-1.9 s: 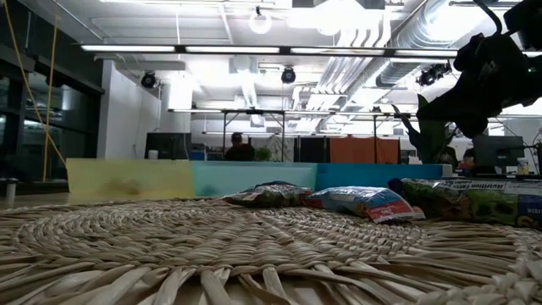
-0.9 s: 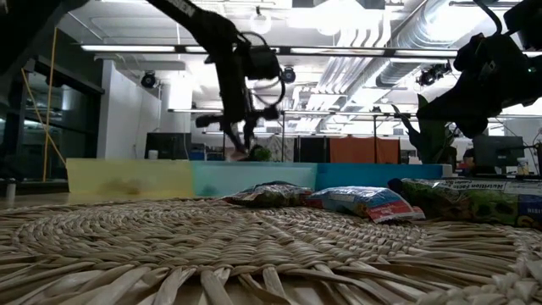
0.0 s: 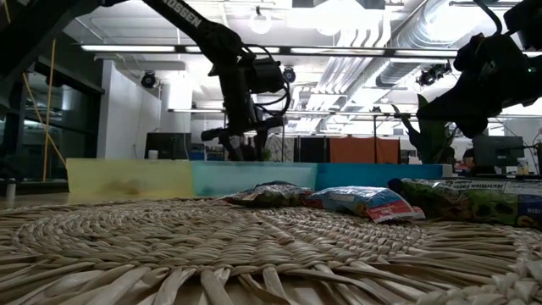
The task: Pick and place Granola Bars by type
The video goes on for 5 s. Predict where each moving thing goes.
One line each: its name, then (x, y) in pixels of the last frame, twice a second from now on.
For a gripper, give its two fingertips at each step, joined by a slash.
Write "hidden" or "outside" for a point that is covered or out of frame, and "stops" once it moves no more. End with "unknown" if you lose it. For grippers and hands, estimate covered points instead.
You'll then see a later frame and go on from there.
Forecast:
robot's left gripper: (244, 159)/(261, 156) (262, 72)/(274, 62) outside outside outside outside (256, 71)/(275, 58) (251, 133)/(272, 123) (269, 138)/(294, 121) (255, 167)/(299, 149) (244, 184)/(288, 174)

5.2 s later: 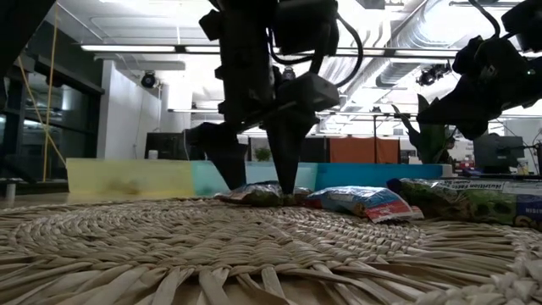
green foil granola bar: (262, 195) (264, 196) (267, 196) (266, 197) (265, 197) (273, 180) hidden hidden hidden hidden hidden
blue and red snack packet: (362, 203) (365, 203) (368, 203) (372, 204) stops
robot's left gripper: (244, 189)/(289, 179) (251, 190)/(297, 178) (251, 191)/(293, 180) (258, 189)/(284, 183) (261, 188)/(276, 184) (263, 184)/(274, 180) (309, 95)/(317, 90) outside outside outside outside

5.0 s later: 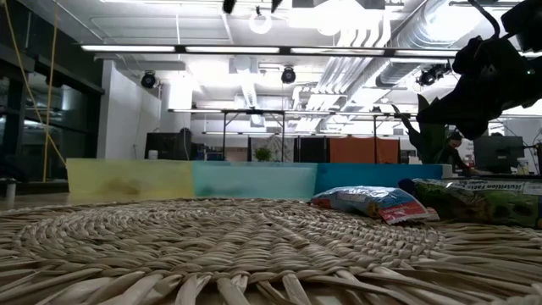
green foil granola bar: hidden (242, 109) (253, 153) (257, 175) (258, 187) (258, 192) stops
robot's left gripper: outside (244, 82)/(250, 80) (255, 144)/(261, 143) (262, 157)/(268, 156) (268, 159)/(279, 156) (277, 149)/(294, 140) (295, 71)/(303, 56) outside outside outside outside

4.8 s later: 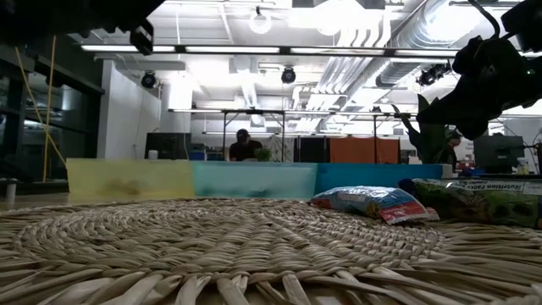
robot's left gripper: outside outside (131, 4)/(131, 4) (136, 40)/(136, 40) (143, 65)/(143, 65) (145, 82)/(145, 82) stops
robot's right gripper: (418, 119)/(418, 119) (418, 119)/(418, 119) (418, 120)/(418, 120) (418, 120)/(418, 120) (418, 119)/(418, 119) (417, 76)/(417, 76) (414, 48)/(414, 48) (423, 23)/(423, 23) (418, 88)/(418, 88) (410, 121)/(405, 125) (388, 102)/(379, 113)

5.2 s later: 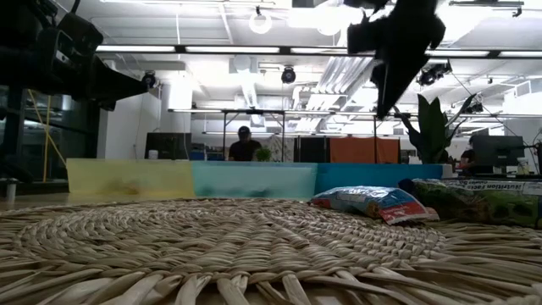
white and brown granola bar: hidden hidden hidden hidden hidden hidden hidden hidden hidden (322, 124) (255, 30)
robot's right gripper: (385, 113)/(380, 121) (386, 168)/(388, 177) (387, 197)/(389, 196) (384, 198)/(388, 198) (383, 199)/(387, 200) (385, 212)/(389, 210) (388, 213)/(391, 211) (389, 213)/(391, 212) (374, 197)/(376, 198) (304, 125)/(307, 130) (245, 25)/(247, 32)

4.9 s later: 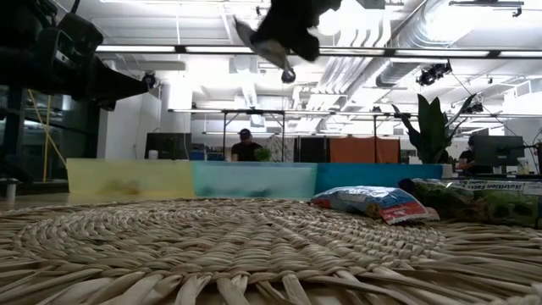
white and brown granola bar: (263, 46) (243, 11) (240, 4) (259, 16) (269, 74) (278, 132) (286, 162) (292, 176) (293, 185) stops
robot's right gripper: (252, 42)/(255, 50) outside outside outside/(261, 2) (260, 77)/(266, 80) (270, 141)/(276, 142) (277, 154)/(283, 154) (285, 180)/(291, 181) (275, 177)/(289, 180) (270, 130)/(283, 134) (297, 8)/(301, 23)

